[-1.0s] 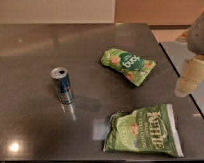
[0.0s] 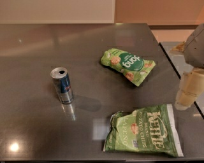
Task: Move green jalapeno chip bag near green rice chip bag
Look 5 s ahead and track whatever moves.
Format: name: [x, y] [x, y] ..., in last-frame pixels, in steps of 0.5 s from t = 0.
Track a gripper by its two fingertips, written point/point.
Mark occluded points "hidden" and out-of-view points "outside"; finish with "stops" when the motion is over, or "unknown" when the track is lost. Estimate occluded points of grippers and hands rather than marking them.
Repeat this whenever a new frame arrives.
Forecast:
green Kettle jalapeno chip bag: [144, 131] [144, 131] [144, 131] [144, 131] [144, 131] [144, 132] [149, 124] [154, 104] [157, 85] [159, 77] [159, 76]
robot gripper: [171, 52]/[180, 108] [156, 69]/[171, 126] [148, 83]/[167, 142] [146, 92]/[166, 152] [145, 103]/[161, 151] [149, 109]/[153, 130] [156, 106]/[157, 110] [161, 86]/[162, 89] [164, 69]/[165, 71] [166, 61]/[168, 64] [166, 60]/[168, 63]

